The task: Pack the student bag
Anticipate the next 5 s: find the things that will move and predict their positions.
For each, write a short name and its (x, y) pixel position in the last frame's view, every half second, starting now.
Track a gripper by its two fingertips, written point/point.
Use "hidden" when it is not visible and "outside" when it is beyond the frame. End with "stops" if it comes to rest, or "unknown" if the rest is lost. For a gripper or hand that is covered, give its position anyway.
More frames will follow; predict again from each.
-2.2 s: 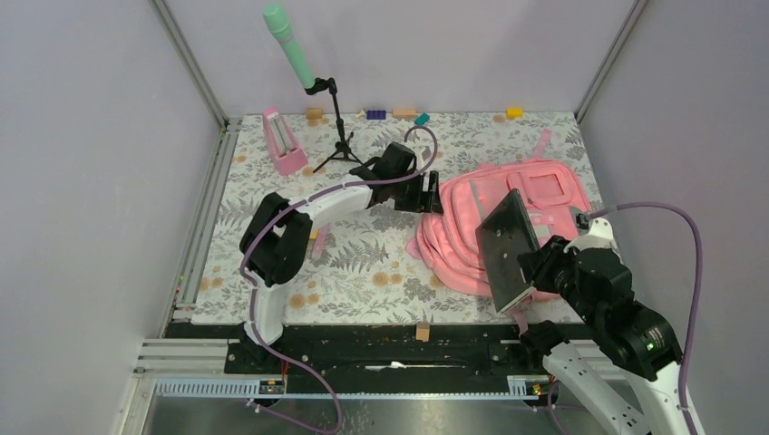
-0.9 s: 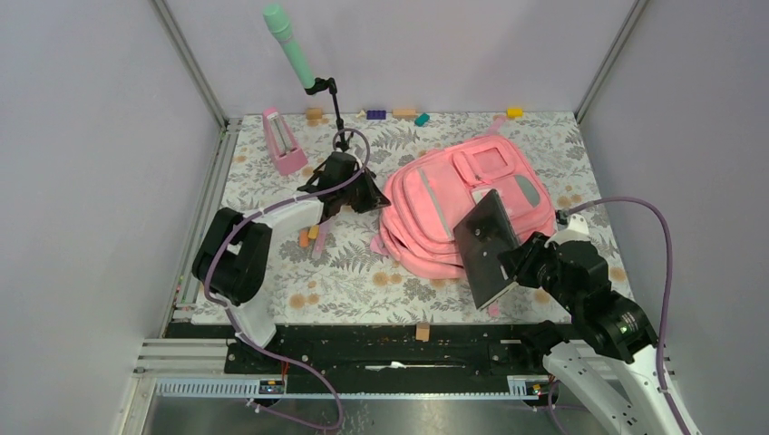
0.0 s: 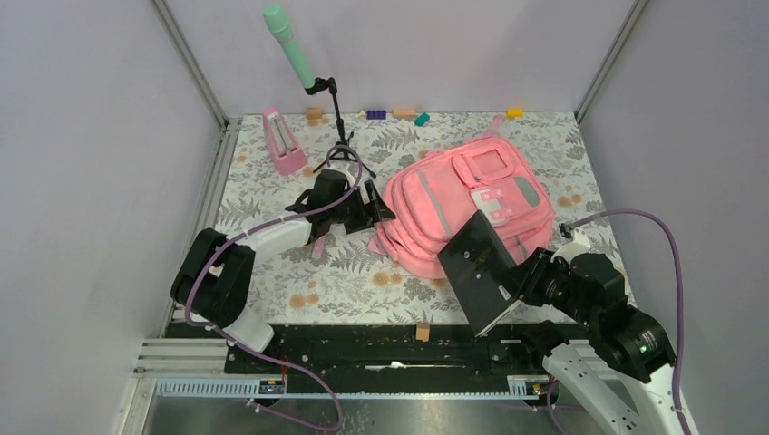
pink backpack: (464, 207) (464, 207) (464, 207) (464, 206) (464, 204) (465, 203) (469, 200) (475, 195) (479, 194) (483, 195) (486, 196)
black book: (479, 272) (477, 278) (469, 286) (450, 291) (432, 278) (437, 259) (445, 243) (450, 229) (454, 232) (455, 223) (463, 214)
robot's left gripper: (373, 224)/(394, 215) (386, 224)/(393, 222) (393, 214)/(394, 213) (402, 195)/(402, 195) (414, 174)/(415, 174) (421, 171)/(422, 171) (429, 173)/(430, 173) (436, 193)/(436, 193) (442, 200)/(443, 200) (443, 214)/(443, 214) (453, 211)/(453, 211)
robot's right gripper: (496, 273)/(501, 275) (492, 278)/(497, 279) (491, 283)/(496, 284) (466, 291)/(470, 292) (446, 277)/(449, 279) (446, 257)/(450, 259) (475, 238)/(478, 241) (475, 225)/(478, 229) (474, 237)/(485, 250) (477, 228)/(478, 233) (477, 216)/(478, 220)

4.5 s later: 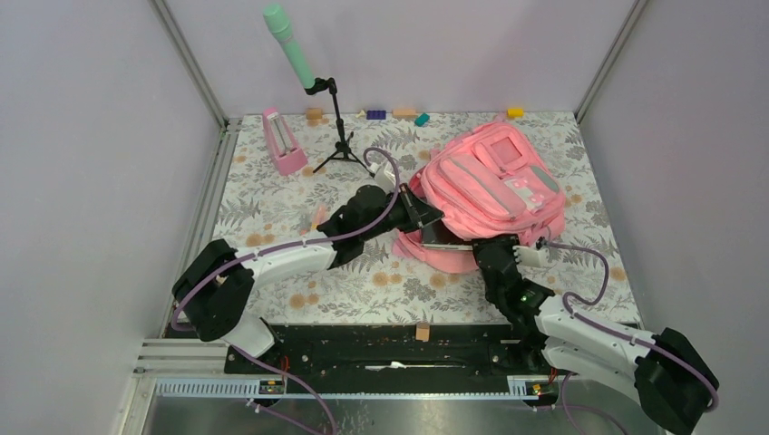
pink backpack: (483, 195) (487, 196) (486, 197) (484, 197) (478, 199) (471, 201) (464, 203) stops
robot's left gripper: (444, 214)/(444, 214) (453, 210)/(453, 210) (454, 208)/(454, 208) (449, 204)/(450, 204) (423, 200)/(423, 200) (394, 203)/(395, 203) stops
robot's right gripper: (478, 227)/(479, 231) (476, 216)/(478, 220) (473, 218)/(485, 241) (469, 239)/(489, 257) (451, 262)/(481, 268) (464, 249)/(496, 254) (483, 270)/(511, 281) (484, 268)/(502, 278) (488, 265)/(504, 278) (489, 257)/(495, 261) (487, 260)/(487, 260)

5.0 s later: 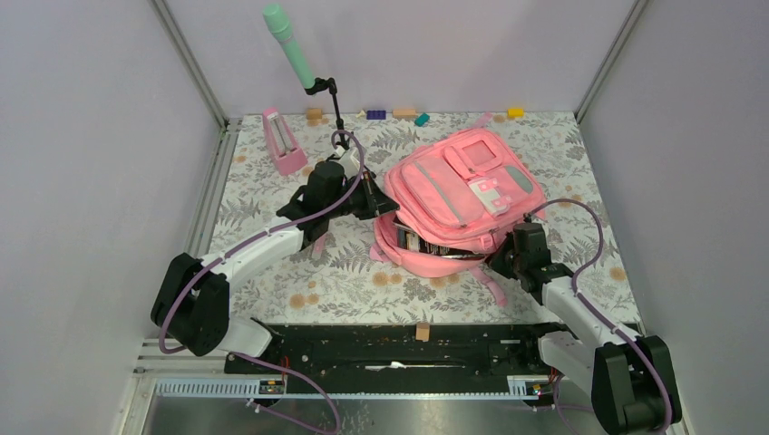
robot's left gripper: (398, 205)/(398, 205) (398, 205)/(398, 205) (398, 204)/(398, 204) (397, 208)/(397, 208) (379, 219)/(394, 216) (370, 219)/(382, 215) (384, 219)/(384, 219) (385, 218)/(386, 218) (379, 223)/(394, 216) (370, 240)/(393, 246) (381, 257)/(404, 267)
robot's right gripper: (487, 260)/(487, 260) (469, 273)/(469, 273) (458, 276)/(458, 276) (432, 277)/(432, 277) (419, 268)/(419, 268) (421, 270)/(421, 270) (422, 271)/(422, 271) (407, 267)/(407, 267) (386, 261)/(401, 256) (428, 249)/(461, 243) (478, 265)/(512, 275)

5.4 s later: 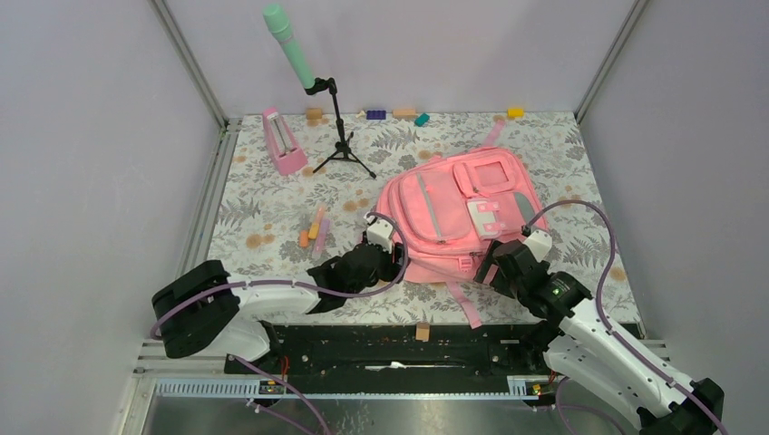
pink backpack: (460, 215) (460, 215) (460, 215) (459, 213) (456, 207) (453, 202) (452, 199) (453, 199) (453, 199) (455, 199) (461, 198)
robot's left gripper: (393, 251)/(409, 258) (396, 255)/(406, 259) (402, 260)/(402, 260) (393, 257)/(393, 257) (380, 246)/(381, 246) (372, 228)/(372, 229) (384, 236)/(384, 236) (386, 240)/(387, 240) (386, 240)/(387, 240) (385, 239)/(385, 240) (392, 243)/(393, 243)
robot's right gripper: (479, 271)/(510, 283) (473, 270)/(502, 284) (471, 274)/(490, 284) (485, 266)/(485, 266) (496, 254)/(496, 254) (500, 234)/(500, 234) (483, 227)/(502, 245) (446, 242)/(462, 259) (431, 236)/(443, 252) (439, 241)/(439, 241) (470, 244)/(470, 244)

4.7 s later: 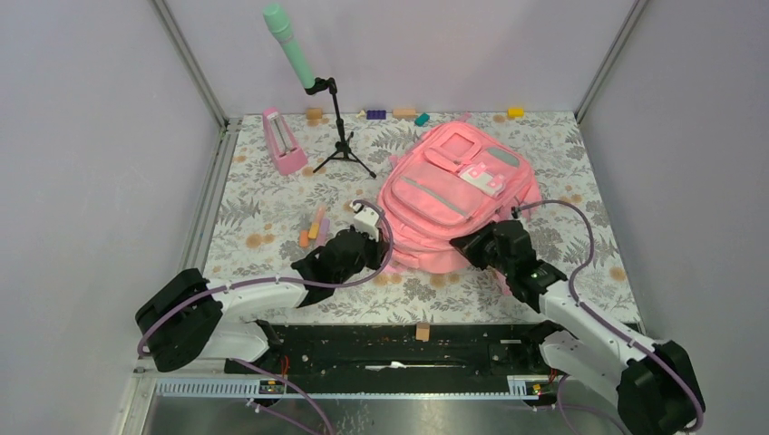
pink backpack: (457, 198) (465, 198) (476, 194) (476, 193) (475, 193) (470, 196) (464, 208) (465, 218) (468, 223) (471, 225) (474, 225)
small translucent pink tube: hidden hidden hidden hidden hidden hidden hidden (485, 152) (493, 155) (505, 159) (511, 160)
robot's left gripper: (388, 242)/(389, 243) (394, 241)/(394, 241) (404, 226)/(404, 226) (404, 224)/(404, 224) (405, 225)/(405, 226) (399, 227)/(399, 227) (388, 235)/(389, 235) (384, 232)/(385, 232) (392, 214)/(392, 214) (401, 203)/(401, 204) (410, 198)/(411, 198)
robot's right gripper: (455, 240)/(455, 240) (480, 242)/(480, 242) (499, 234)/(499, 234) (495, 225)/(512, 243) (456, 238)/(474, 255) (456, 244)/(456, 244) (480, 254)/(480, 254) (485, 259)/(485, 259) stops

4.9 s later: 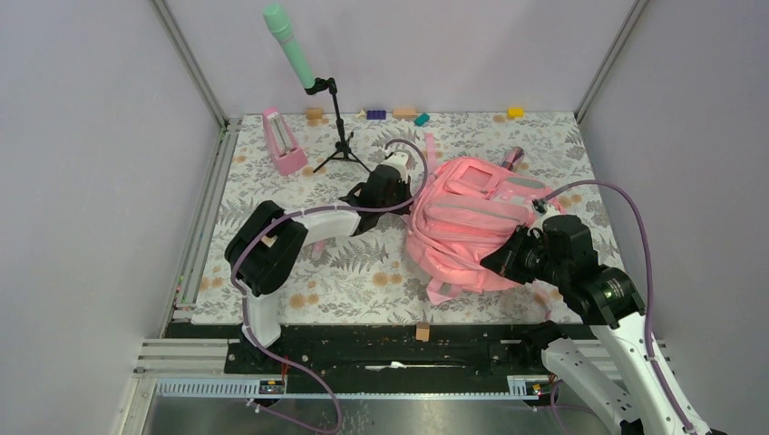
pink backpack: (473, 225) (482, 229) (474, 215) (456, 206) (455, 207) (453, 207) (453, 207) (453, 207) (451, 207) (445, 207) (444, 207)
robot's left gripper: (410, 198)/(410, 198) (375, 184)/(402, 186) (359, 189)/(388, 189) (340, 203)/(369, 203) (354, 213)/(381, 208) (375, 211)/(397, 205) (373, 225)/(394, 218) (376, 234)/(389, 228) (382, 229)/(384, 229) (378, 225)/(379, 225) (376, 223)/(377, 223)
robot's right gripper: (482, 262)/(482, 262) (478, 272)/(478, 272) (451, 267)/(451, 267) (415, 249)/(416, 250) (409, 246)/(434, 248) (485, 217)/(514, 228) (497, 221)/(516, 229) (494, 221)/(506, 225) (489, 227)/(500, 230) (479, 231)/(486, 232) (481, 234)/(481, 234)

